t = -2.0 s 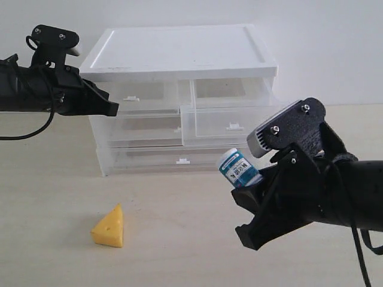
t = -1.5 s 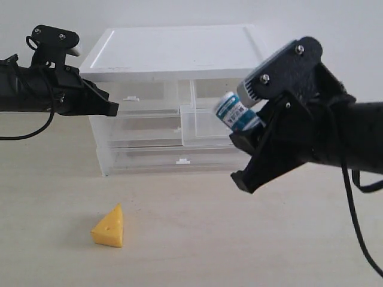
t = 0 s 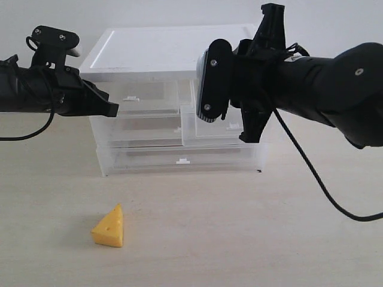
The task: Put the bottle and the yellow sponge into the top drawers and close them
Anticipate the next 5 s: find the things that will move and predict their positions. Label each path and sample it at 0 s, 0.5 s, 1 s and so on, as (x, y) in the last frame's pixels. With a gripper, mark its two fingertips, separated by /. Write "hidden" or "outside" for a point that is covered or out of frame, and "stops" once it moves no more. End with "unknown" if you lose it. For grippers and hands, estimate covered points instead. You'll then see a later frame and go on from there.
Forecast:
white bottle with teal label: hidden hidden hidden hidden (237, 104) (237, 109) (236, 112) stops
robot's right gripper: (228, 84)/(232, 59) (229, 89)/(234, 65) (232, 85)/(236, 60) (235, 83)/(239, 58) (235, 86)/(243, 54) (255, 67)/(265, 38) (283, 61)/(293, 53) (276, 116)/(282, 113) (276, 144)/(276, 143) (255, 151)/(256, 151) (255, 138)/(255, 138)

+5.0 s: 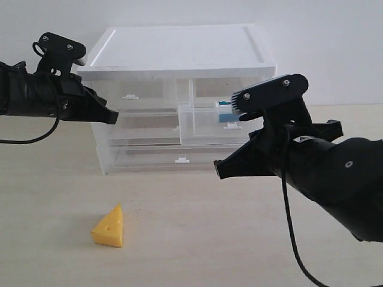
white bottle with teal label: (234, 111) (234, 111) (232, 106) (231, 98) (229, 95) (228, 93) (227, 91) (227, 91) (227, 91) (227, 91) hidden
small clear plastic drawer: (229, 112) (229, 112) (228, 110) (227, 105) (225, 101) (224, 98) stops
robot's left gripper: (100, 104)/(102, 104) (100, 105)/(102, 106) (100, 105)/(102, 106) (100, 104)/(102, 105) (100, 89)/(101, 90) (100, 91)/(102, 92) (103, 96)/(105, 97) (109, 112)/(110, 113) (117, 105)/(119, 105) (119, 110)/(120, 111) (115, 110)/(117, 111)
robot's right gripper: (255, 138)/(255, 138) (249, 128)/(249, 128) (251, 110)/(252, 110) (245, 100)/(245, 100) (232, 90)/(232, 90) (235, 93)/(235, 93) (253, 104)/(254, 104) (255, 118)/(256, 118) (261, 93)/(262, 93) (241, 96)/(241, 96) (240, 87)/(240, 87)

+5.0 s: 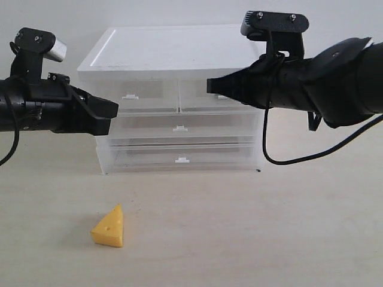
robot's left gripper: (115, 110)/(117, 111) (115, 110)/(116, 111) (113, 111)/(114, 111) (94, 117)/(95, 119) (107, 115)/(108, 117) (115, 82)/(115, 84) (119, 106)/(120, 108) (123, 91)/(126, 101) (117, 92)/(123, 112) (123, 88)/(129, 107) (125, 93)/(131, 111)

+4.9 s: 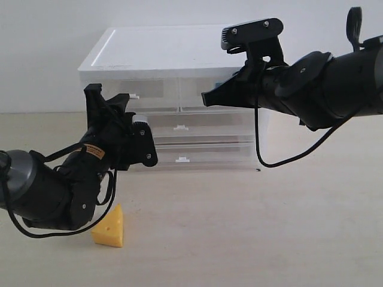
small clear plastic drawer: (133, 97) (133, 97) (133, 97) (133, 97) (133, 97) (133, 97) (131, 99) (130, 103) (128, 106) (127, 109) (127, 112)
robot's left gripper: (125, 95)/(130, 113) (126, 87)/(132, 105) (127, 81)/(134, 99) (130, 87)/(135, 101) (133, 93)/(133, 96) (133, 93)/(133, 96) (131, 102)/(131, 104) (134, 110)/(135, 112) (134, 116)/(135, 118) (134, 124)/(135, 126) (135, 128)/(136, 131)

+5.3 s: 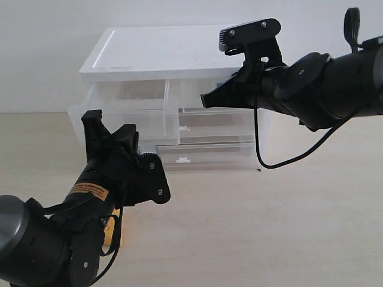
robot's left gripper: (132, 134)/(133, 136) (134, 136)/(135, 139) (137, 142)/(144, 161) (100, 134)/(119, 152) (80, 162)/(105, 170) (91, 201)/(116, 208) (96, 228)/(119, 233) (95, 217)/(129, 226) (88, 215)/(121, 222) (91, 215)/(124, 222) (96, 223)/(126, 231)

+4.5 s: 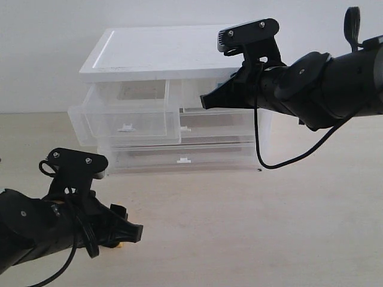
yellow wedge sponge: (109, 228) (111, 227) (111, 229) (115, 220) (124, 168) (96, 202) (85, 216) (85, 216) (85, 216) (87, 215) (89, 214)
robot's left gripper: (91, 215)/(124, 222) (96, 223)/(126, 231) (98, 223)/(126, 232) (101, 212)/(131, 221) (114, 122)/(138, 128) (112, 132)/(114, 133) (73, 181)/(98, 188) (70, 213)/(101, 214) (63, 203)/(96, 200) (59, 209)/(92, 204) (71, 208)/(102, 202)

